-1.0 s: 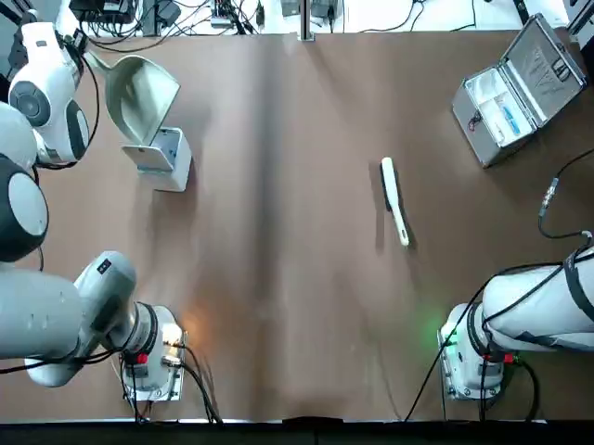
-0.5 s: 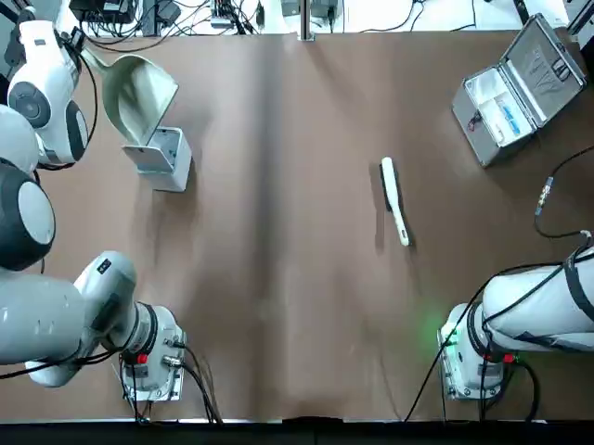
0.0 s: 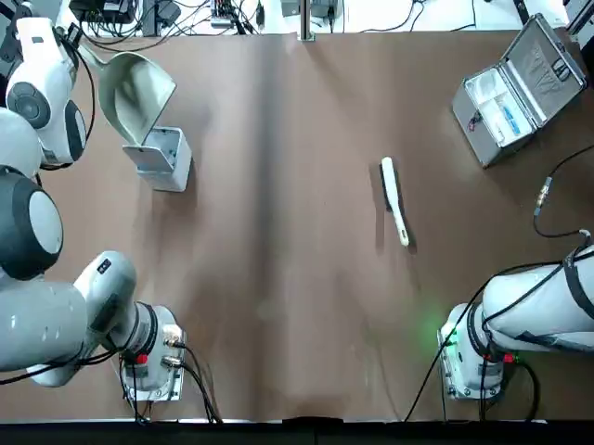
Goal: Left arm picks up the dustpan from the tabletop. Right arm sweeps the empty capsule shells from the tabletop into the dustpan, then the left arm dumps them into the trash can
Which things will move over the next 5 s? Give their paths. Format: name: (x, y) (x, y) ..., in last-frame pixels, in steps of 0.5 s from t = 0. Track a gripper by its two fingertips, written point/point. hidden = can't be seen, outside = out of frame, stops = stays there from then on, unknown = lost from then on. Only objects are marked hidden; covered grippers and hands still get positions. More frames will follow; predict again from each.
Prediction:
pale green dustpan: (132, 94) (131, 94) (133, 101) (122, 98) (114, 81) (101, 68) (105, 66) (118, 64) (131, 77) stops
left gripper: (80, 56)/(86, 48) (79, 56)/(85, 49) (80, 67)/(86, 59) (72, 58)/(78, 51) (63, 39)/(70, 32) (54, 33)/(60, 25) (57, 37)/(62, 29) (72, 50)/(76, 42) (89, 68)/(93, 61) (93, 73)/(96, 65) (91, 74)/(95, 66)

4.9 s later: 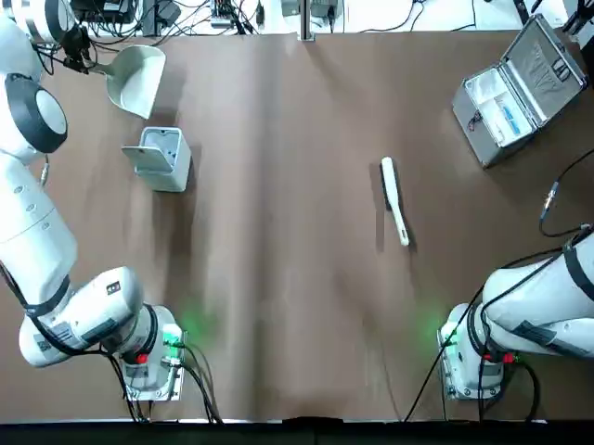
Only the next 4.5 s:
pale green dustpan: (131, 79) (133, 87) (134, 95) stops
left gripper: (90, 71)/(94, 64) (93, 80)/(97, 72) (96, 88)/(100, 80) (92, 93)/(98, 78) (73, 69)/(86, 50) (59, 48)/(78, 27) outside outside outside outside
right gripper: (532, 13)/(563, 31) (524, 15)/(555, 32) (516, 17)/(547, 34) (500, 19)/(532, 31) (478, 17)/(511, 25) (476, 9)/(511, 15) (496, 0)/(531, 7) (501, 0)/(535, 7) (497, 0)/(531, 9) (487, 2)/(520, 11)

